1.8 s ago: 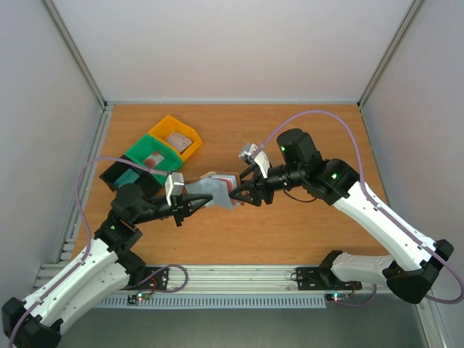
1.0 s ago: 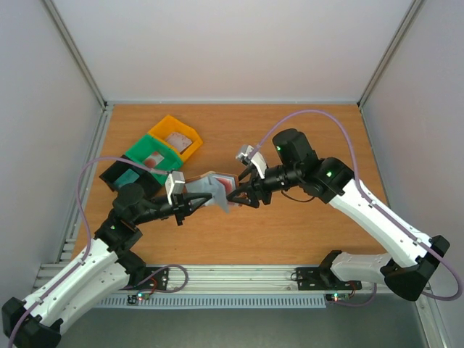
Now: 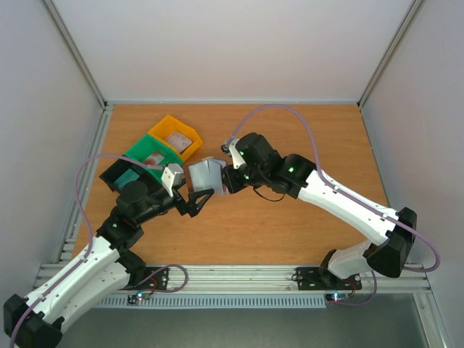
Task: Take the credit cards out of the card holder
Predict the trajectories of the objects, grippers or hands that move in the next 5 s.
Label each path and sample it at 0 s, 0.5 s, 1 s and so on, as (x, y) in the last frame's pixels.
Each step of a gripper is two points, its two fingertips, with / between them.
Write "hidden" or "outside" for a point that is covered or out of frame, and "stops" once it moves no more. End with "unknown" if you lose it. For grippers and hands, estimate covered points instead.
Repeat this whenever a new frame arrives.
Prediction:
brown card holder with clear sleeves: (209, 176) (205, 178) (202, 181) (215, 175) (224, 172) (219, 176) (212, 181) (210, 184) (210, 187) (210, 190) (211, 195)
red VIP credit card: hidden hidden (207, 183) (222, 177) (232, 174) (227, 178) (221, 184) (218, 187) (218, 191) (219, 195) (219, 200)
robot's left gripper: (196, 171)/(213, 190) (194, 171)/(210, 186) (196, 176)/(199, 179) (190, 174)/(198, 180) (182, 174)/(191, 179) (208, 182)/(211, 192) (209, 181)/(213, 190) (210, 184)/(213, 193) (211, 189)/(212, 196) (212, 193)/(212, 197) (212, 202)/(212, 202)
robot's right gripper: (220, 176)/(222, 175) (208, 180)/(210, 178) (210, 181)/(212, 179) (225, 177)/(226, 175) (238, 173)/(240, 171) (233, 175)/(235, 173) (225, 183)/(226, 180) (222, 186)/(223, 184) (221, 190)/(222, 187) (222, 193)/(222, 190) (223, 199)/(223, 196)

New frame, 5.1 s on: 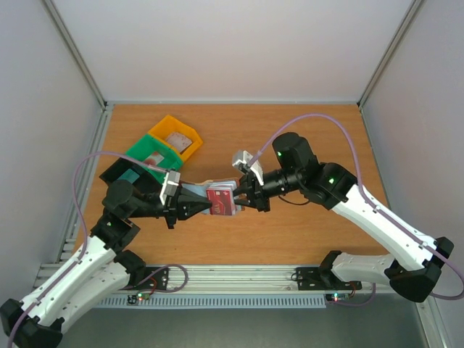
brown card holder with clear sleeves: (212, 196) (211, 196) (208, 192) (207, 190) (207, 191) (209, 193) (210, 196) (211, 197) (212, 198) (224, 193) (237, 184)
red VIP credit card: (220, 202) (218, 199) (215, 195) (215, 193) (215, 194) (215, 196) (216, 199) (217, 200) (216, 201) (212, 196) (202, 184)
robot's left gripper: (211, 203)/(211, 203) (209, 200)/(209, 200) (207, 197)/(207, 197) (207, 194)/(207, 194) (207, 194)/(207, 199) (208, 197)/(208, 197) (208, 199)/(208, 200) (209, 201)/(209, 201) (208, 201)/(208, 201) (205, 199)/(205, 199) (194, 183)/(194, 183)
robot's right gripper: (225, 200)/(225, 197) (230, 200)/(229, 193) (232, 213)/(229, 190) (225, 198)/(225, 190) (224, 195)/(224, 192) (226, 201)/(225, 190) (226, 197)/(226, 194) (228, 200)/(228, 197) (229, 200)/(229, 198) (241, 196)/(241, 193) (252, 184)/(253, 182)

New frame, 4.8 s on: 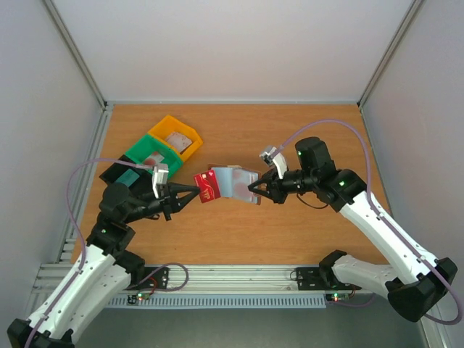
brown card holder with clear sleeves: (235, 184) (241, 183) (246, 181) (243, 175) (229, 165) (225, 161) (229, 165) (234, 163) (237, 158) (239, 159) (241, 159)
red VIP credit card: (207, 186) (191, 180) (176, 173) (173, 151) (180, 115) (175, 117) (169, 132) (190, 158) (210, 181) (211, 192) (212, 196)
white credit card with red circles: (243, 185) (248, 184) (253, 182) (250, 176) (235, 165) (231, 160) (235, 164) (240, 162) (243, 158) stops
robot's left gripper: (199, 189)/(199, 189) (185, 180)/(185, 180) (170, 178)/(170, 178) (168, 159)/(168, 159) (175, 108)/(175, 108) (171, 126)/(171, 126) (161, 138)/(161, 138) (187, 152)/(187, 152) (208, 183)/(208, 183) (207, 191)/(207, 191) (201, 191)/(212, 190)
robot's right gripper: (250, 187)/(251, 185) (253, 179)/(254, 177) (257, 185)/(259, 184) (256, 178)/(258, 177) (236, 162)/(237, 162) (235, 160)/(236, 160) (240, 163)/(241, 163) (244, 163)/(245, 163) (249, 157)/(250, 156) stops

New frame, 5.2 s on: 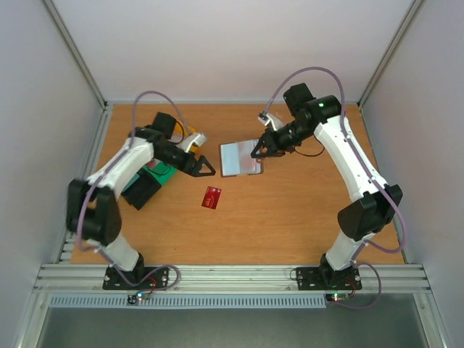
brown card holder with clear sleeves: (241, 158) (237, 144) (231, 141) (228, 138) (228, 136) (229, 134) (263, 128) (249, 138) (235, 137) (229, 132) (229, 131)
white credit card with red circles: (247, 157) (246, 144) (240, 141) (238, 140) (238, 138) (240, 135) (270, 128) hidden hidden hidden (237, 132)
robot's left gripper: (202, 168)/(215, 174) (210, 141)/(216, 156) (225, 142)/(225, 142) (221, 137)/(221, 138) (223, 136)/(223, 137) (224, 133)/(224, 133) (210, 122)/(220, 129) (227, 134)/(232, 141) (248, 144)/(251, 153) (244, 142)/(249, 151) (222, 133)/(231, 143)
robot's right gripper: (253, 156)/(255, 156) (253, 145)/(254, 144) (246, 148)/(248, 140) (253, 142)/(255, 135) (247, 142)/(251, 132) (245, 136)/(246, 134) (271, 128)/(273, 127) (260, 136)/(262, 134) (246, 134)/(249, 132) (239, 133)/(241, 131) (241, 134)/(243, 133)

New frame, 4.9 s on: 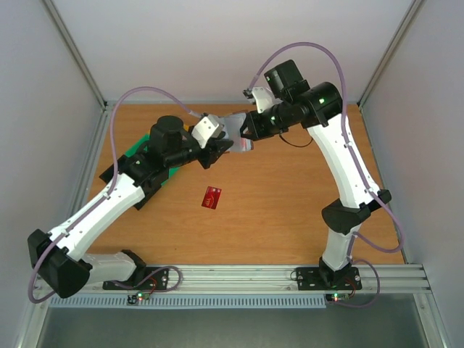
brown card holder with clear sleeves: (229, 131) (227, 129) (227, 132) (239, 131) (239, 133) (233, 135) (231, 135) (233, 132) stops
white credit card with red circles: (237, 133) (235, 130) (235, 133) (245, 132) (247, 133) (240, 136) (238, 136) (241, 133) stops
robot's left gripper: (225, 134)/(232, 143) (223, 132)/(241, 148) (218, 132)/(228, 136) (191, 127)/(206, 132) (213, 127)/(221, 134) (230, 135)/(233, 141) (231, 139)/(232, 146) (235, 137)/(235, 137) (237, 139)/(237, 139) (232, 137)/(232, 137) (228, 131)/(228, 136)
robot's right gripper: (241, 134)/(243, 133) (238, 131)/(240, 130) (238, 134)/(240, 132) (243, 132)/(245, 130) (252, 134)/(254, 132) (247, 139)/(248, 137) (243, 138)/(244, 135) (247, 136)/(248, 133) (249, 138)/(250, 128) (251, 138)/(251, 136) (253, 138)/(253, 136)

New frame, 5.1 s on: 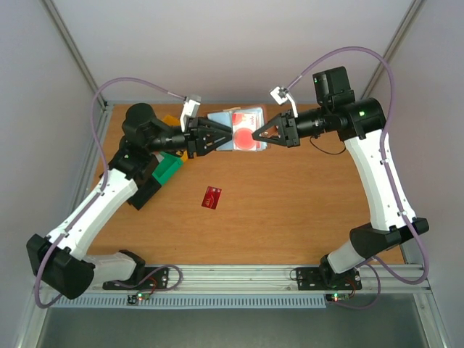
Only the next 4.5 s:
brown card holder with clear sleeves: (237, 130) (236, 129) (235, 128) (236, 128) (236, 128) (237, 127) (239, 124) (248, 121) (257, 117) (257, 118)
white credit card with red circles: (244, 131) (244, 130) (241, 129) (241, 130) (238, 129) (235, 127) (237, 127) (225, 122) (194, 118) (163, 125)
robot's left gripper: (230, 130)/(231, 136) (235, 131)/(235, 131) (231, 131)/(231, 131) (229, 129)/(230, 132) (228, 130)/(228, 130) (225, 131)/(225, 131) (229, 129)/(230, 135) (232, 132)/(232, 132) (195, 123)/(195, 123) (150, 128)/(150, 128)
robot's right gripper: (254, 137)/(254, 135) (254, 137)/(254, 134) (255, 138)/(255, 136) (255, 138)/(255, 136) (255, 138)/(255, 136) (256, 137)/(256, 135) (257, 135)/(257, 133) (257, 135)/(257, 134) (273, 127)/(274, 126) (272, 127)/(273, 126)

